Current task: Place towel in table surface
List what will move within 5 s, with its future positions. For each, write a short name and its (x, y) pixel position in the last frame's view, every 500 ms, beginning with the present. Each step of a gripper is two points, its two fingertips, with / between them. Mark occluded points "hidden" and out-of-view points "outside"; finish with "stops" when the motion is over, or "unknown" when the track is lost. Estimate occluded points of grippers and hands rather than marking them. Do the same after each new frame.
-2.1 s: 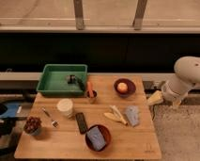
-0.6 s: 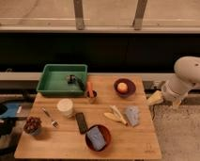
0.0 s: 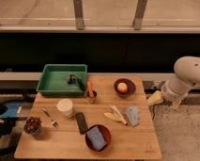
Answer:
robot's right gripper: (150, 104)/(174, 107) (139, 103)/(163, 103) (129, 105)/(149, 103) (129, 105)/(149, 103) (127, 111)/(146, 112) (127, 112)/(145, 113) (124, 115)/(142, 116) (122, 115)/(140, 116) (124, 113)/(142, 114) (129, 114)/(140, 115) (134, 114)/(135, 114)

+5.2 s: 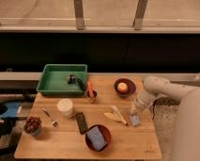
blue-gray towel: (134, 115) (135, 112) (135, 107) (134, 102) (134, 101) (134, 104) (134, 110) (136, 114) (135, 115) (134, 116) (133, 116)
robot's right gripper: (134, 114)/(135, 114) (134, 112)/(135, 112) (135, 106)/(136, 106) (135, 101)/(136, 101) (135, 99)/(136, 99) (134, 103)/(136, 103) (134, 108)/(135, 108) (135, 111)/(138, 111) (129, 112)/(142, 114) (129, 112)/(142, 114) (130, 108)/(144, 109)

